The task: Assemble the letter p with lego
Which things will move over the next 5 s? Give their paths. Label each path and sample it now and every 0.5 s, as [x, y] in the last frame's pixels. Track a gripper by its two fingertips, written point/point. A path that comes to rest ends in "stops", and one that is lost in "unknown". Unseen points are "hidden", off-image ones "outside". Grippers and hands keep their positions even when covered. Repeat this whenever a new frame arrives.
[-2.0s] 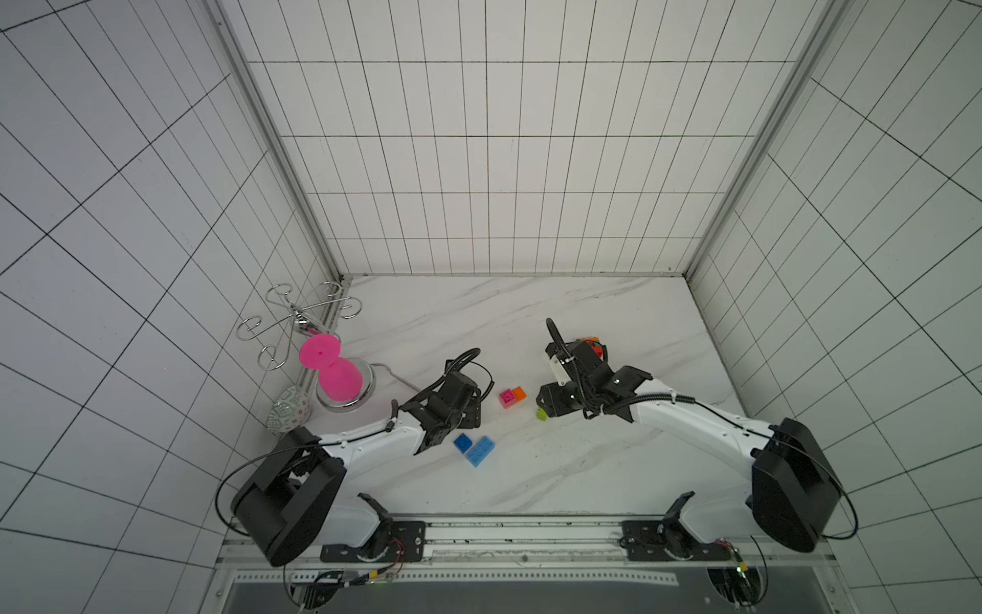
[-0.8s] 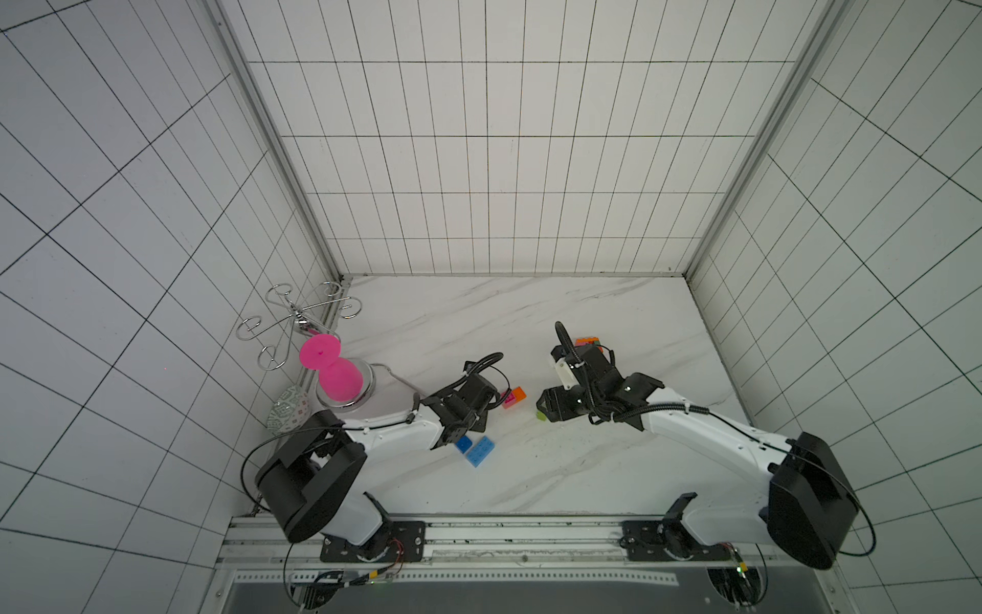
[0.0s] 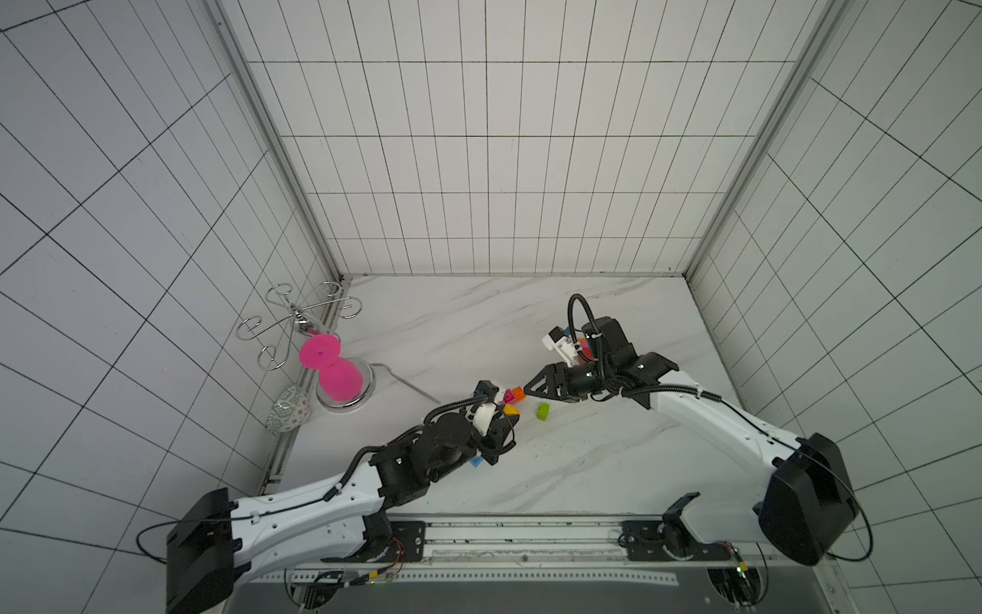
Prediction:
small yellow lego brick: [511, 410] [517, 418] [517, 418] [532, 418] [559, 419] [567, 407] [569, 391] hidden hidden hidden hidden
left gripper: [506, 407]/[519, 416] [513, 413]/[525, 424] [513, 413]/[525, 424] [508, 410]/[526, 422] [502, 406]/[529, 422] [490, 398]/[516, 410] [477, 387]/[497, 394] [470, 381]/[487, 386] stops
right gripper: [525, 388]/[531, 394] [512, 404]/[521, 412] [511, 410]/[519, 416] [525, 412]/[534, 420] [550, 413]/[561, 423] [559, 402]/[570, 412] [561, 386]/[573, 397] [550, 382]/[562, 394] [528, 387]/[539, 403] [514, 391]/[523, 409] [516, 392]/[524, 411]

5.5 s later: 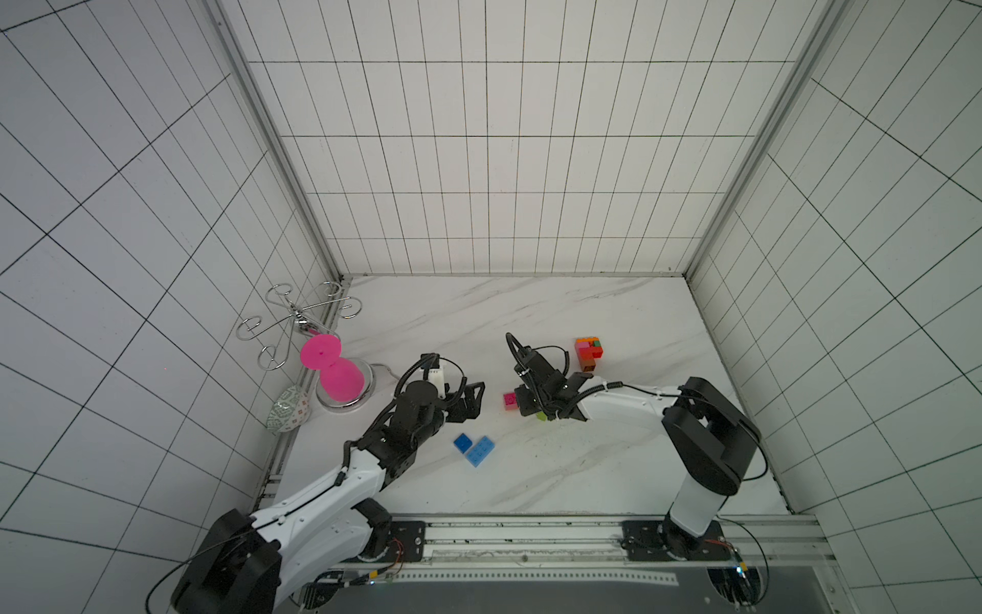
left gripper: [466, 379]/[485, 385] [466, 379]/[485, 385] [466, 379]/[485, 385] [466, 379]/[485, 385] [466, 379]/[485, 385] [466, 379]/[485, 385] [459, 378]/[478, 384] [446, 376]/[466, 382] [433, 375]/[454, 379] stops
right gripper: [517, 394]/[525, 413] [516, 394]/[523, 414] [515, 395]/[521, 415] [512, 396]/[518, 416] [513, 398]/[519, 418] [516, 399]/[523, 418] [503, 411]/[515, 429] [482, 437]/[498, 453] [462, 462]/[482, 477] [466, 465]/[486, 480] [471, 467]/[491, 482]

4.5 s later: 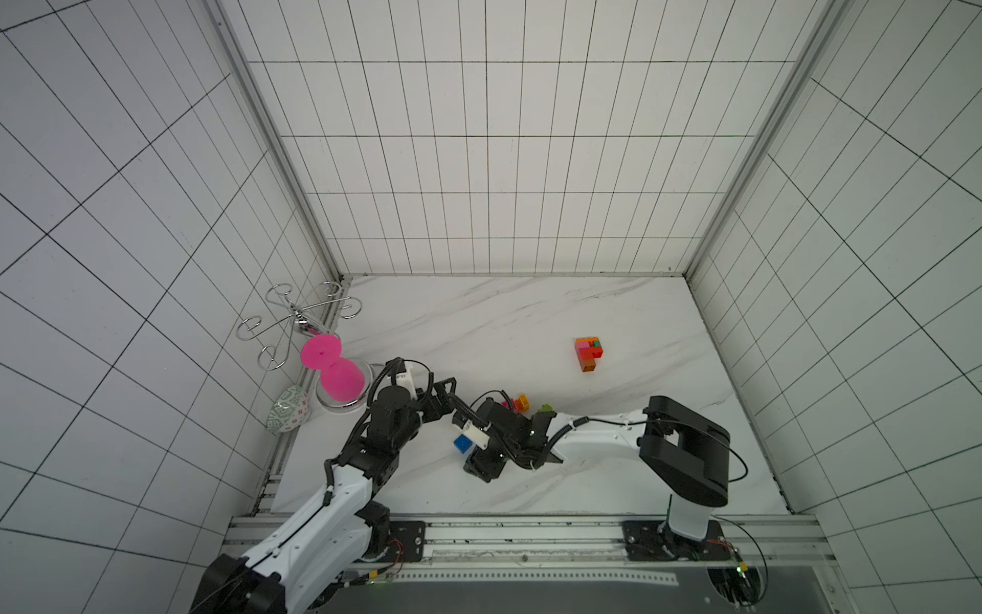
long light blue lego brick: [477, 454] hidden [516, 424] [559, 406] [537, 412] [521, 417] [516, 418] [517, 418] hidden hidden hidden
left gripper: [433, 375]/[456, 381] [430, 375]/[453, 378] [448, 387]/[479, 390] [496, 405]/[526, 433] [501, 407]/[526, 443] [506, 412]/[528, 438] [509, 414]/[525, 428] [518, 409]/[531, 422] [529, 399]/[539, 412] [518, 399]/[525, 414] [513, 398]/[519, 417]
right gripper: [466, 465]/[486, 480] [471, 467]/[491, 482] [505, 422]/[526, 441] [548, 399]/[565, 414] [530, 402]/[544, 421] [517, 406]/[531, 426] [513, 409]/[527, 430] [536, 403]/[553, 424] [583, 393]/[606, 413] [589, 393]/[613, 415] [592, 393]/[617, 416]

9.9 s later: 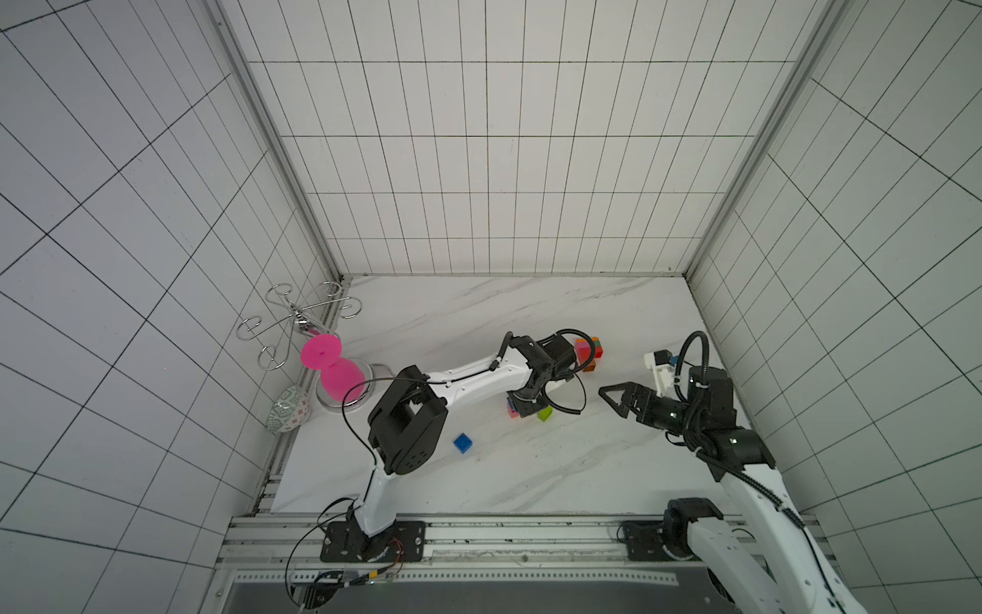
left gripper: [519, 396]/[525, 414] [519, 396]/[525, 416] [518, 396]/[524, 417] [509, 389]/[514, 413] [488, 372]/[491, 396] [460, 367]/[469, 370] [450, 377]/[460, 375] stops
right gripper: [598, 390]/[623, 416] [598, 389]/[623, 415] [597, 386]/[622, 412] [587, 390]/[610, 414] [559, 401]/[578, 421] [529, 394]/[540, 416] [513, 385]/[522, 408] [509, 391]/[518, 412] [507, 394]/[517, 416] [506, 401]/[517, 422] [505, 408]/[517, 428]

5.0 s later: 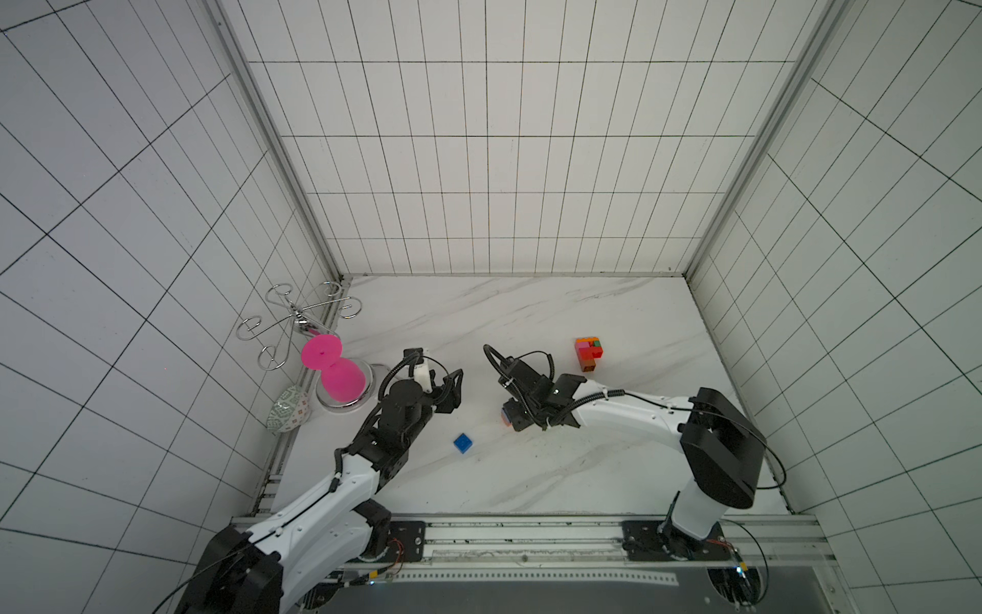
small dark blue lego brick: [463, 442] [463, 442] [463, 442] [463, 442] [463, 442] hidden hidden hidden hidden [490, 430] [495, 431]
left gripper: [451, 373]/[462, 370] [451, 373]/[462, 370] [451, 373]/[462, 370] [452, 374]/[464, 371] [465, 382]/[478, 383] [472, 428]/[481, 445] [469, 444]/[481, 468] [466, 445]/[479, 468] [475, 434]/[485, 450] [487, 419]/[493, 431] [495, 420]/[495, 435]
right gripper: [505, 408]/[517, 428] [500, 405]/[513, 426] [497, 402]/[511, 424] [498, 398]/[511, 421] [538, 402]/[551, 424] [551, 411]/[569, 433] [557, 417]/[576, 438] [557, 418]/[577, 439] [554, 419]/[575, 442] [544, 418]/[562, 445] [528, 416]/[528, 443]

